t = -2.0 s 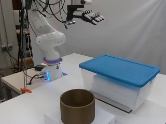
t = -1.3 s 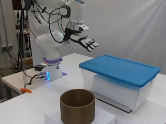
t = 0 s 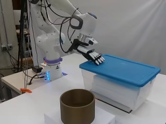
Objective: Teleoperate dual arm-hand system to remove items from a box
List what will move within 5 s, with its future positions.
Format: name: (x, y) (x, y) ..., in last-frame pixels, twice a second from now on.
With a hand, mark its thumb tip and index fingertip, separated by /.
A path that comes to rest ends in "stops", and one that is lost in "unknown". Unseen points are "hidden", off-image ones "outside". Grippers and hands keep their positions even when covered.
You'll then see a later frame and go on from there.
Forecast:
blue plastic lid: (120, 69) (120, 69) (120, 70) (120, 70) (121, 70) (121, 70) (121, 70) (123, 70) (125, 71) (127, 71) (128, 71)
clear plastic storage box: (119, 83) (119, 83) (119, 83) (120, 83) (120, 83) (120, 84) (120, 84) (122, 84) (124, 85) (126, 85) (127, 85)
five-fingered robot hand: (96, 58)/(104, 60) (97, 53)/(106, 55) (95, 55)/(103, 55) (93, 57)/(100, 56) (91, 59)/(97, 56) (90, 60)/(101, 57) (90, 62)/(106, 57) (91, 62)/(108, 57) (93, 62)/(110, 56) (95, 62)/(112, 55) (96, 61)/(105, 59)

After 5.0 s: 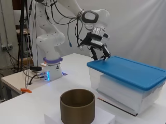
blue plastic lid: (128, 71) (128, 72) (128, 72) (128, 72) (128, 72) (128, 72) (128, 72) (130, 72) (138, 64) (149, 58) hidden
clear plastic storage box: (127, 85) (127, 85) (127, 85) (127, 85) (127, 85) (127, 85) (127, 85) (128, 86) (130, 86) stops
five-fingered robot hand: (96, 61)/(105, 59) (103, 51)/(115, 50) (101, 60)/(120, 56) (98, 57)/(115, 52) (96, 54)/(111, 49) (99, 56)/(108, 51) (102, 59)/(109, 55) (100, 61)/(115, 62) (102, 51)/(113, 50) (117, 42)/(127, 39) (126, 37)/(141, 34)

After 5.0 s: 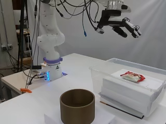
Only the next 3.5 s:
red and white snack packet: (133, 77) (133, 77) (132, 77) (121, 76) (121, 76) (118, 72) (98, 48) (84, 78)
five-fingered robot hand: (126, 37)/(141, 34) (121, 68)/(129, 72) (136, 71)/(149, 75) (125, 68)/(131, 71) (121, 71)/(132, 74) (116, 70)/(125, 74) (94, 44)/(102, 45) (79, 76)/(88, 78)

